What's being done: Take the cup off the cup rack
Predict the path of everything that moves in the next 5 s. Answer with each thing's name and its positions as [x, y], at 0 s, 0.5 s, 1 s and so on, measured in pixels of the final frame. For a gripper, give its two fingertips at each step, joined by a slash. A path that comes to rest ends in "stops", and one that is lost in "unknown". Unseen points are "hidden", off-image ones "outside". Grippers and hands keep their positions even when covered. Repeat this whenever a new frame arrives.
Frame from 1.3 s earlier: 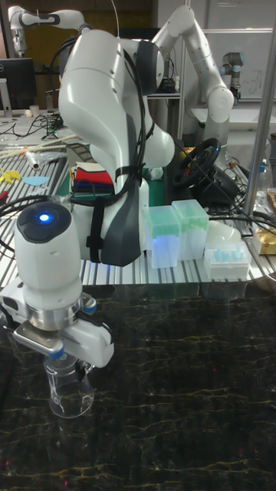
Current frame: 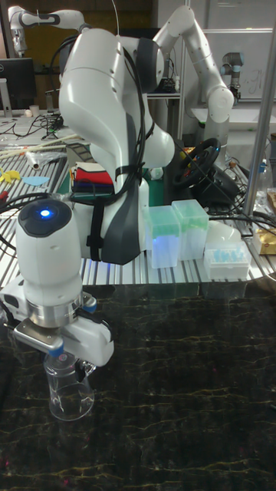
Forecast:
robot gripper: [49, 364]/[80, 381] [49, 364]/[80, 381] [49, 365]/[80, 381] [49, 365]/[80, 382] [49, 365]/[81, 382] [48, 364]/[82, 382] [46, 361]/[82, 381] [43, 355]/[79, 377] [41, 352]/[78, 374] [38, 350]/[78, 370] [35, 347]/[78, 366]

